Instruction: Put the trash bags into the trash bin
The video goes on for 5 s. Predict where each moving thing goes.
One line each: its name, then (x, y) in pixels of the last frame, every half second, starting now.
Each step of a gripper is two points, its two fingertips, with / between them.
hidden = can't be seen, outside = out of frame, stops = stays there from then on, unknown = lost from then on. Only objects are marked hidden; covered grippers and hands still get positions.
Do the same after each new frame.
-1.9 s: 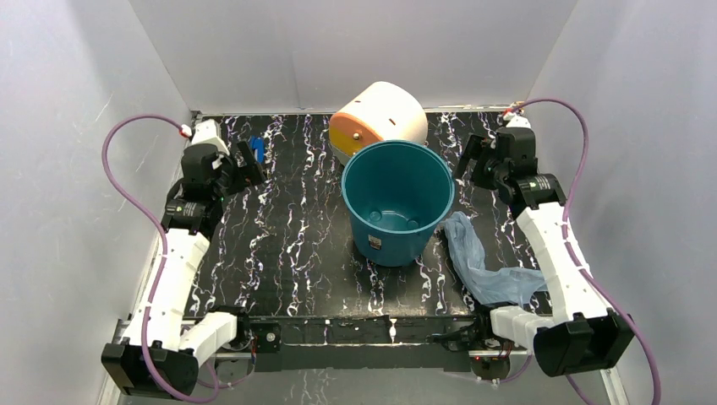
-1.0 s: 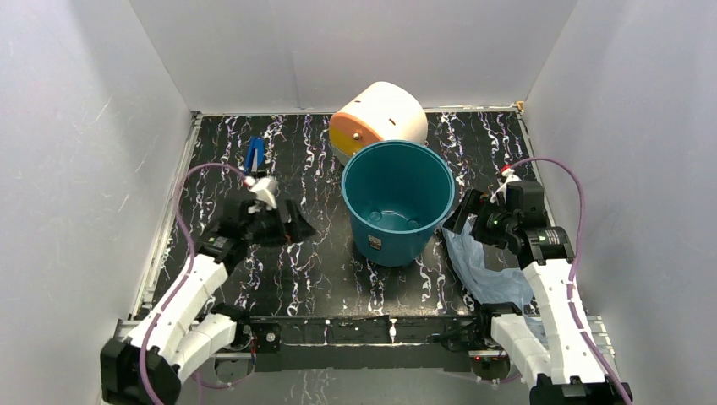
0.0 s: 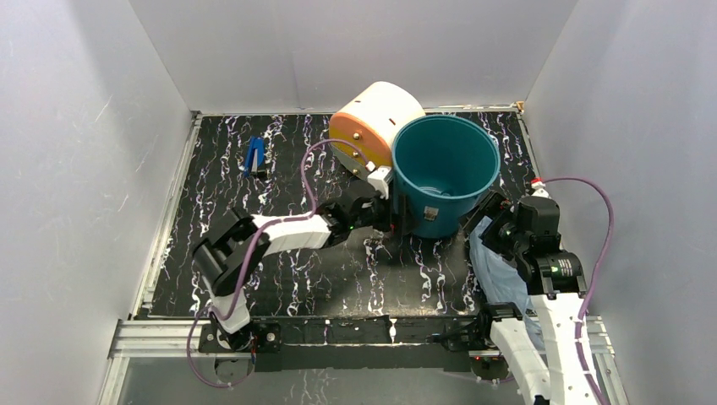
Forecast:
teal trash bin: (445, 175) (452, 168) (452, 163) (454, 162) (469, 146) (475, 130) (475, 130) (475, 130) (475, 130) (482, 122) (489, 114)
light blue plastic bag: (507, 280) (515, 285) (509, 269) (508, 264) (509, 266) (509, 266) (509, 269) (511, 269) stops
robot's left gripper: (394, 216)/(418, 223) (384, 225)/(408, 232) (336, 222)/(366, 227) (321, 233)/(351, 235) (318, 236)/(349, 238) (311, 238)/(342, 239) (298, 237)/(330, 237) (296, 236)/(329, 234) (298, 233)/(331, 231) (296, 232)/(330, 230) (293, 231)/(327, 229)
robot's right gripper: (458, 219)/(484, 236) (437, 215)/(458, 229) (411, 227)/(436, 236) (428, 208)/(453, 225) (461, 192)/(483, 214) (491, 174)/(509, 199) (431, 187)/(456, 203) (425, 178)/(452, 193) (434, 177)/(461, 192) (447, 171)/(471, 188) (458, 169)/(480, 187)

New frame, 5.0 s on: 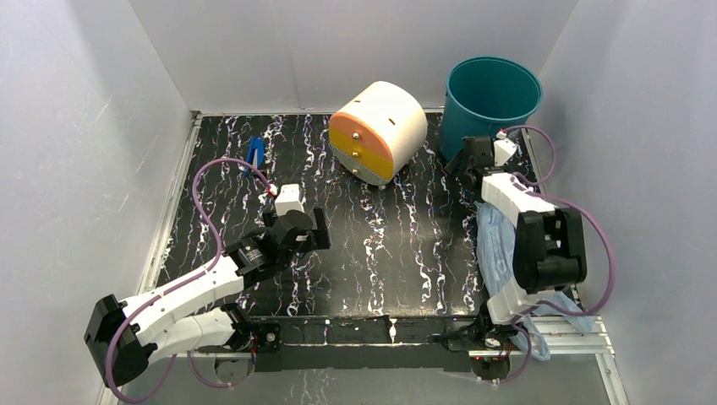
light blue plastic bag: (514, 273) (514, 273) (514, 273) (514, 273) (514, 273) (514, 273) (487, 267) (439, 257) (384, 261) stops
robot's left gripper: (293, 231)/(326, 229) (291, 230)/(325, 228) (280, 230)/(313, 224) (276, 233)/(308, 227) (273, 235)/(305, 229) (276, 235)/(309, 230) (276, 238)/(308, 232) (273, 239)/(305, 233) (261, 237)/(292, 226) (272, 249)/(300, 236) (260, 255)/(286, 239)
robot's right gripper: (457, 170)/(479, 188) (416, 196)/(437, 208) (393, 184)/(413, 194) (376, 164)/(398, 170) (371, 168)/(396, 171) (471, 195)/(502, 210) (472, 224)/(493, 242) (409, 233)/(421, 237) (363, 219)/(384, 218) (334, 248)/(348, 234) (326, 248)/(329, 245)

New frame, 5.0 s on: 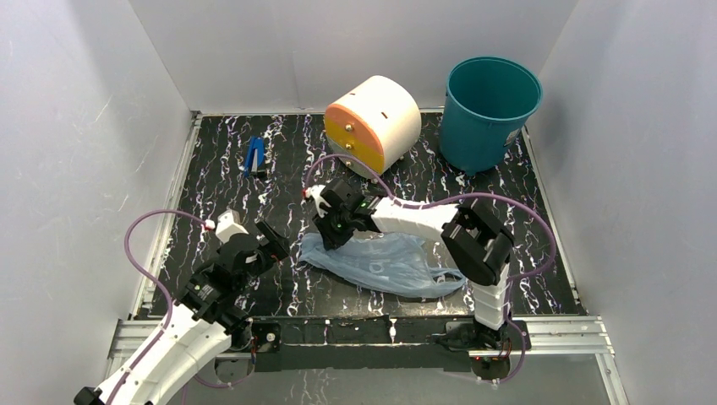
light blue plastic bag: (382, 264) (403, 278) (402, 280) (394, 277) (380, 268) (373, 271) (378, 276) (378, 274) (374, 262) (392, 255) (392, 255)
robot's left gripper: (261, 255)/(287, 239) (303, 246)/(325, 236) (335, 238)/(343, 233) (335, 239)/(336, 239) (315, 234)/(316, 234) (305, 236)/(306, 236) (313, 242)/(314, 242) (314, 244)/(315, 244) (305, 234)/(307, 234) (299, 220)/(323, 221) (329, 259)/(347, 255)
robot's right gripper: (327, 246)/(329, 244) (362, 227)/(362, 227) (355, 231)/(355, 231) (366, 226)/(367, 226) (396, 211)/(396, 211) (405, 221)/(420, 224) (372, 219)/(395, 219) (374, 214)/(381, 214) (399, 194)/(399, 194) (418, 190)/(438, 196) (444, 228)/(468, 240)

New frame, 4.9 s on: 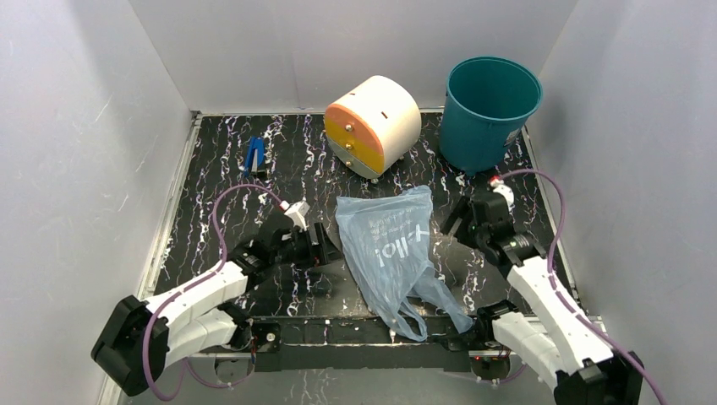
light blue plastic bag: (392, 255) (392, 255) (382, 247) (366, 246) (355, 249) (355, 244) (361, 239) (362, 239) (365, 236) (369, 232) (370, 232)
round white drawer box with orange and yellow front: (372, 126) (372, 126) (372, 126) (372, 126) (372, 126) (372, 126) (372, 126) (372, 126) (372, 122) (373, 116) (376, 109)
robot's left gripper: (325, 259)/(344, 256) (345, 264)/(363, 257) (351, 255)/(353, 254) (323, 251)/(325, 251) (321, 257)/(322, 256) (311, 257)/(313, 256) (309, 234)/(311, 233) (297, 239)/(314, 235) (289, 252)/(311, 244) (294, 269)/(313, 260) (300, 270)/(319, 262)
robot's right gripper: (443, 224)/(468, 236) (442, 231)/(464, 245) (429, 237)/(450, 248) (395, 244)/(409, 254) (363, 253)/(373, 257) (388, 238)/(388, 238) (420, 232)/(432, 237) (407, 224)/(424, 228) (373, 173)/(397, 175) (375, 156)/(399, 158) (381, 157)/(405, 157)

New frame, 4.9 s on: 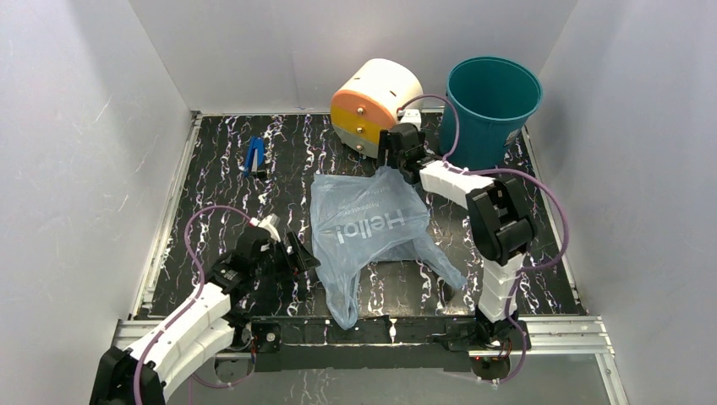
light blue plastic bag: (370, 232) (370, 232) (370, 232) (369, 224) (371, 216) (379, 209) stops
robot's left gripper: (300, 270)/(319, 262) (301, 268)/(320, 259) (300, 267)/(319, 258) (300, 263)/(319, 255) (310, 235)/(327, 233) (346, 252)/(362, 264) (335, 252)/(355, 264) (347, 255)/(363, 265) (354, 256)/(356, 257) stops
robot's right gripper: (383, 154)/(406, 155) (363, 226)/(379, 211) (366, 278)/(366, 253) (362, 245)/(362, 245) (368, 194)/(368, 194) (364, 213)/(364, 213) (361, 214)/(361, 214) (361, 214)/(361, 214) (362, 213)/(362, 214) (362, 221)/(377, 226) (347, 229)/(351, 233)

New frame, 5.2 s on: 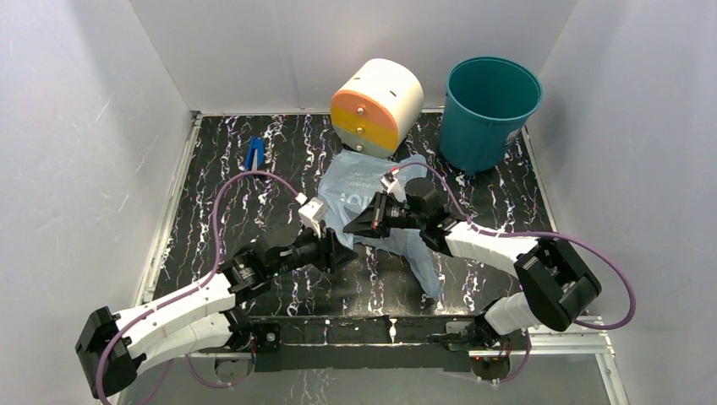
robot's left gripper: (347, 247)/(358, 253) (351, 242)/(363, 249) (360, 247)/(366, 251) (355, 246)/(356, 247) (336, 243)/(338, 244) (334, 246)/(335, 247) (338, 246)/(339, 247) (342, 249)/(343, 249) (342, 248)/(344, 248) (342, 248)/(343, 248) (338, 215)/(339, 215)
robot's right gripper: (344, 228)/(344, 228) (341, 221)/(341, 221) (340, 222)/(340, 222) (343, 214)/(349, 222) (399, 236)/(419, 239) (390, 280)/(405, 282) (384, 290)/(390, 290) (376, 307)/(383, 302) (372, 305)/(379, 291) (375, 288)/(375, 288) (386, 212)/(386, 212)

